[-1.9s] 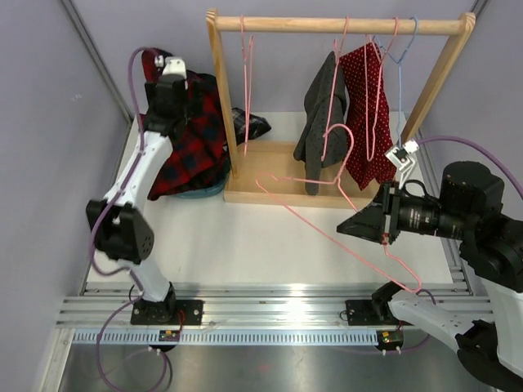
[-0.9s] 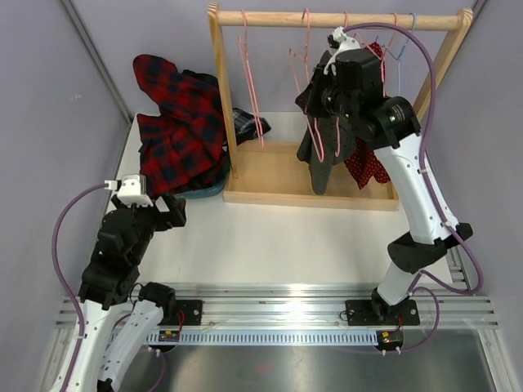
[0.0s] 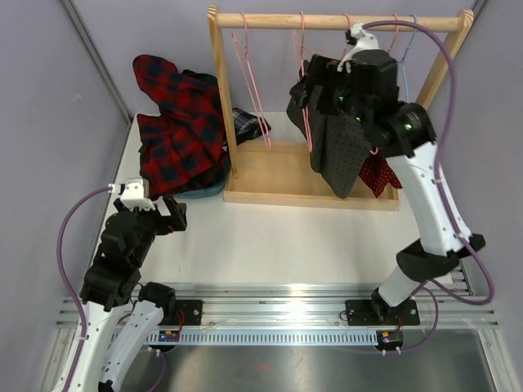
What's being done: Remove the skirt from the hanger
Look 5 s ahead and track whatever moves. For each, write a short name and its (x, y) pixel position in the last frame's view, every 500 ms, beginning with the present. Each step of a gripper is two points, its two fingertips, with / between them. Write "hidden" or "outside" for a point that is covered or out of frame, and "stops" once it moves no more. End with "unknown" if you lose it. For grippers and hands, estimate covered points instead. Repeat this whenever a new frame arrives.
grey dotted skirt: (331, 131) (327, 124) (326, 116) (342, 115) (348, 159) (365, 188) (360, 216) (296, 267) (252, 259) (195, 214) (172, 179)
red polka-dot skirt: (376, 131) (372, 123) (377, 132) (379, 122) (375, 119) (372, 111) (368, 110) (376, 122) (372, 120) (377, 135) (367, 114)
pink wire hanger: (303, 82) (297, 86) (299, 85) (294, 85) (296, 82) (297, 84) (294, 82) (297, 72) (297, 75) (302, 80) (299, 73)
pink wire hanger: (346, 85) (342, 84) (350, 85) (366, 87) (383, 115) (409, 142) (398, 119) (372, 90) (360, 99) (342, 78) (334, 79)
blue wire hanger: (400, 88) (401, 88) (404, 87) (403, 87) (399, 87) (397, 87) (398, 87) (396, 74) (399, 83) stops
robot's left gripper: (154, 205)/(185, 203) (154, 205)/(185, 203) (153, 205)/(184, 203) (153, 154)/(187, 154) (289, 166)/(317, 190) (332, 180)/(341, 187) (312, 255)/(312, 255) (276, 278)/(276, 278) (237, 244)/(237, 244) (149, 156)/(149, 156) (141, 104)/(141, 104)
robot's right gripper: (294, 90)/(325, 96) (334, 87)/(369, 91) (339, 100)/(339, 100) (351, 87)/(351, 87) (362, 137)/(363, 137) (381, 168)/(381, 168) (377, 150)/(377, 150) (356, 103)/(356, 103) (357, 129)/(357, 129) (318, 87)/(318, 87) (315, 100)/(315, 100)

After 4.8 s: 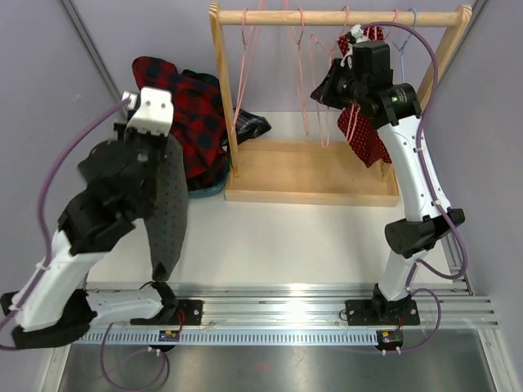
grey dotted skirt: (166, 196) (183, 145) (196, 146) (201, 154) (197, 152) stops
red polka-dot skirt: (366, 102) (369, 138) (369, 120) (370, 113) (376, 125) (373, 117) (374, 127) (372, 112) (381, 118) (397, 136) (399, 190)
pink wire hanger: (299, 69) (298, 81) (297, 84) (296, 85) (300, 81) (301, 81) (299, 80) (302, 81) (301, 83) (299, 89) (295, 89)
pink wire hanger: (329, 78) (342, 81) (345, 80) (342, 80) (341, 84) (340, 84) (344, 82) (340, 84) (340, 84) (339, 91) (339, 89)
blue wire hanger: (400, 82) (398, 86) (399, 86) (401, 86) (402, 88) (397, 86) (400, 86) (399, 86) (408, 85) (440, 104) (445, 163)
robot's left gripper: (145, 117)/(145, 117) (136, 55)/(136, 55) (175, 104)/(175, 104) (163, 123)/(188, 118) (122, 109)/(154, 97) (141, 183)/(171, 174) (147, 206)/(177, 199) (147, 206)/(178, 199) (147, 206)/(177, 199) (180, 156)/(215, 158) (278, 176)/(309, 199)
robot's right gripper: (314, 96)/(314, 96) (309, 125)/(337, 133) (375, 151)/(403, 151) (383, 156)/(415, 157) (392, 118)/(432, 126) (395, 83)/(431, 93) (399, 74)/(427, 85) (389, 91)/(398, 95) (396, 96)/(396, 96) (428, 119)/(428, 119) (427, 181)/(427, 181)

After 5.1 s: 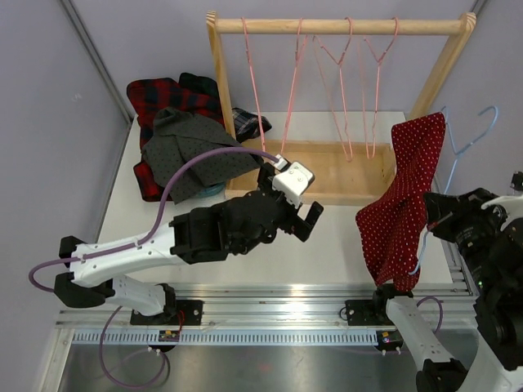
red polka-dot skirt: (399, 206) (376, 222) (378, 223) (368, 241) (340, 267) (328, 276) (321, 277) (307, 257) (255, 205) (186, 139) (182, 142)
blue wire hanger: (445, 180) (427, 200) (423, 207) (417, 202) (416, 160) (411, 108) (403, 92) (401, 90) (405, 89) (411, 87) (413, 89)
robot's left gripper: (289, 184)/(320, 208) (308, 209)/(335, 237) (347, 214)/(368, 239) (335, 253)/(335, 253) (292, 323)/(292, 323) (286, 325)/(286, 325) (278, 321)/(278, 321) (276, 267)/(276, 267) (174, 127)/(174, 127) (155, 20)/(155, 20) (161, 22)/(161, 22)
robot's right gripper: (429, 192)/(429, 192) (408, 209)/(408, 209) (404, 214)/(404, 214) (408, 214)/(408, 214) (412, 178)/(412, 178) (406, 95)/(406, 95) (393, 100)/(393, 100) (401, 108)/(430, 126) (407, 155)/(437, 170) (387, 173)/(415, 187) (380, 175)/(409, 187)

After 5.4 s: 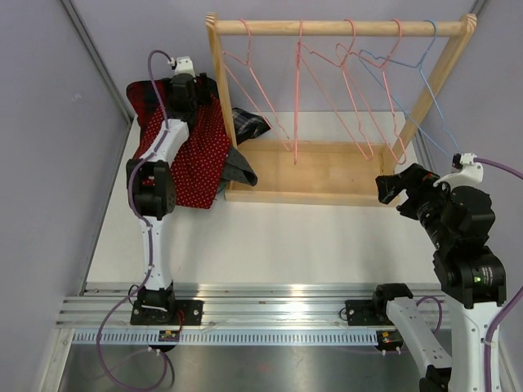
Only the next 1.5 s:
robot's left gripper: (175, 94)/(200, 90) (142, 56)/(173, 46) (156, 175)/(186, 173) (148, 216)/(178, 212)
robot's right gripper: (379, 177)/(407, 188) (380, 178)/(408, 189) (372, 207)/(395, 212) (385, 221)/(409, 227)

